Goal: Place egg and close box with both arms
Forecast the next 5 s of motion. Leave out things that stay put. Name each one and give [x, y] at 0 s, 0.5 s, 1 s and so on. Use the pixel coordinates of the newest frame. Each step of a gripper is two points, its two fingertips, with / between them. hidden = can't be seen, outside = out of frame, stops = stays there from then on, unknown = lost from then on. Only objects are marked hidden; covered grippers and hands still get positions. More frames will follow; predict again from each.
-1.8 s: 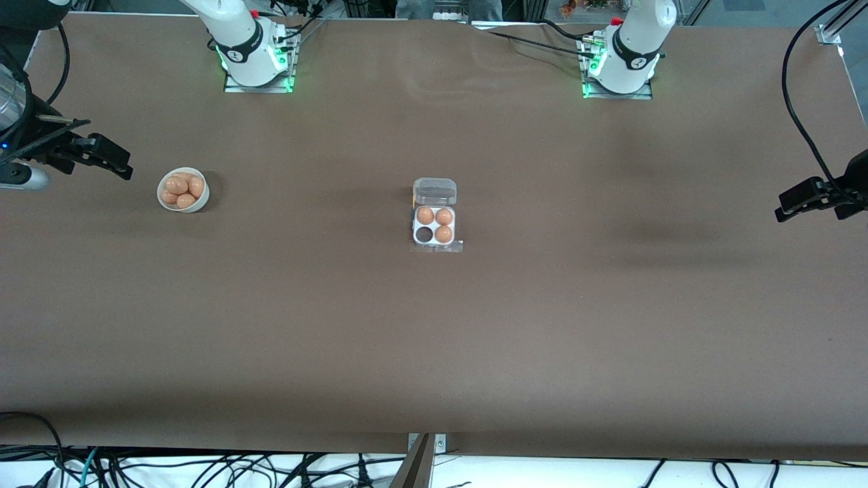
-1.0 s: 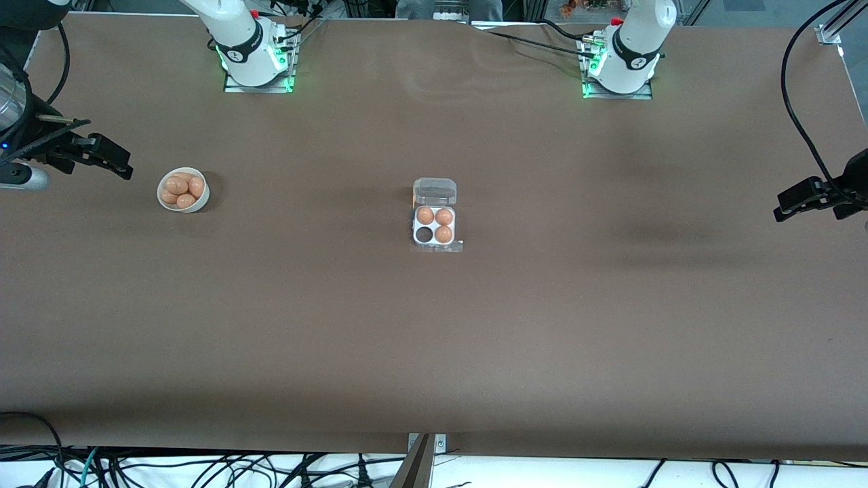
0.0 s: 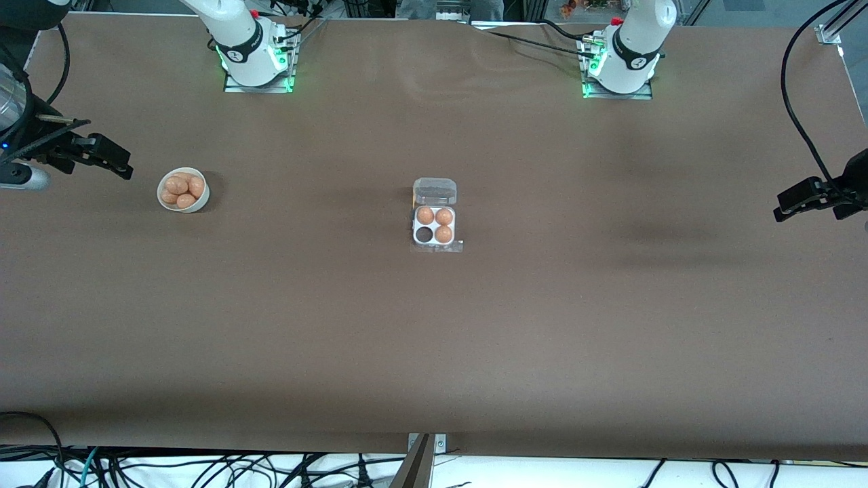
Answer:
robot's right gripper: [74, 170]/[128, 175] [74, 170]/[128, 175] [74, 169]/[128, 175] [74, 169]/[128, 175] [74, 169]/[128, 175] [85, 177]/[137, 181] [102, 193]/[150, 195] [123, 196]/[164, 201] [135, 191]/[171, 193] [148, 191]/[183, 193] [153, 186]/[188, 188]

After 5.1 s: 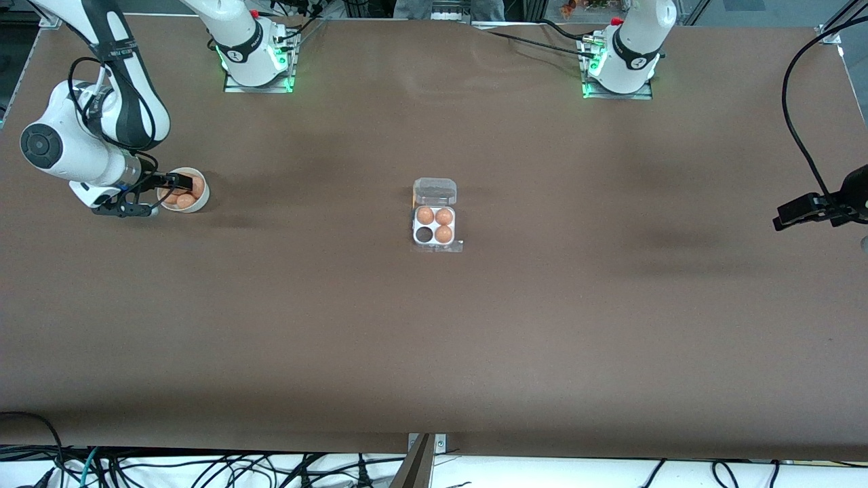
brown egg: [176, 186] [176, 185] [178, 183] [178, 183] [176, 182] [172, 187] [246, 209] [340, 223] [403, 234] [424, 234] [426, 233]
robot's right gripper: [153, 186]/[188, 187] [158, 185]/[190, 186] [167, 185]/[186, 186] [168, 185]/[186, 186] [167, 184]/[184, 184] [159, 189]/[178, 189] [228, 209]/[247, 211] [327, 220]/[345, 226] [390, 231]/[407, 239] [411, 225]/[427, 233] [417, 222]/[433, 230]

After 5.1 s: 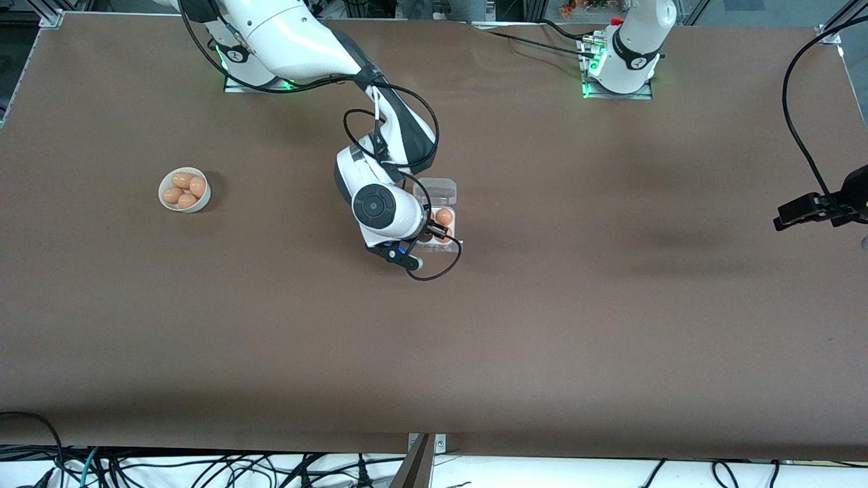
robot's left gripper: [778, 225]/[831, 221] [778, 225]/[831, 221] [778, 225]/[830, 221] [771, 225]/[823, 222] [698, 210]/[737, 213] [609, 177]/[623, 178] [543, 154]/[545, 154] [498, 143]/[501, 143] [462, 148]/[465, 148] [445, 152]/[447, 152] [443, 162]/[445, 162]
robot's right gripper: [418, 222]/[434, 229] [419, 221]/[436, 228] [412, 219]/[441, 232] [389, 242]/[422, 258] [315, 264]/[352, 279] [259, 271]/[297, 284] [154, 239]/[199, 242] [73, 181]/[123, 186] [60, 160]/[112, 166] [64, 169]/[115, 175] [64, 169]/[115, 176]

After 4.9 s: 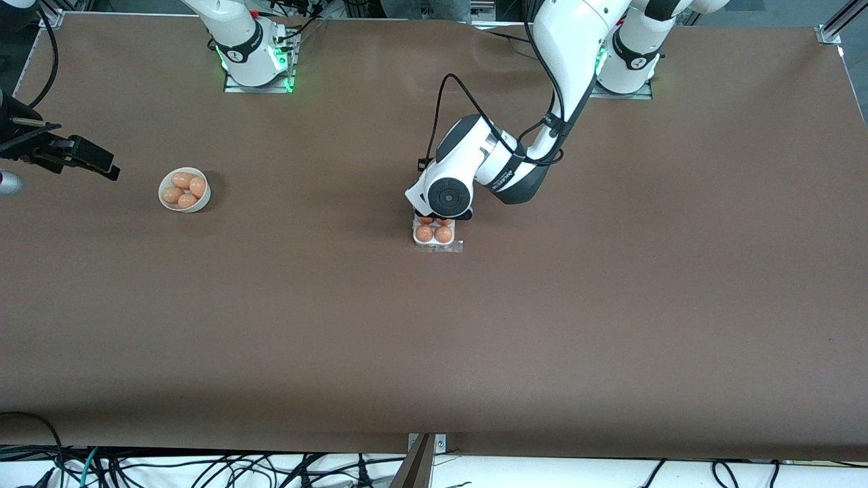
robot's left gripper: [444, 160]/[446, 160] [440, 173]/[442, 173] [442, 184]/[444, 184] [442, 202]/[445, 202] [507, 236]/[532, 234] [602, 256]/[652, 250] [669, 269]/[719, 259] [768, 245]/[821, 236] [788, 204]/[847, 198] [772, 202]/[828, 197] [780, 196]/[837, 191]

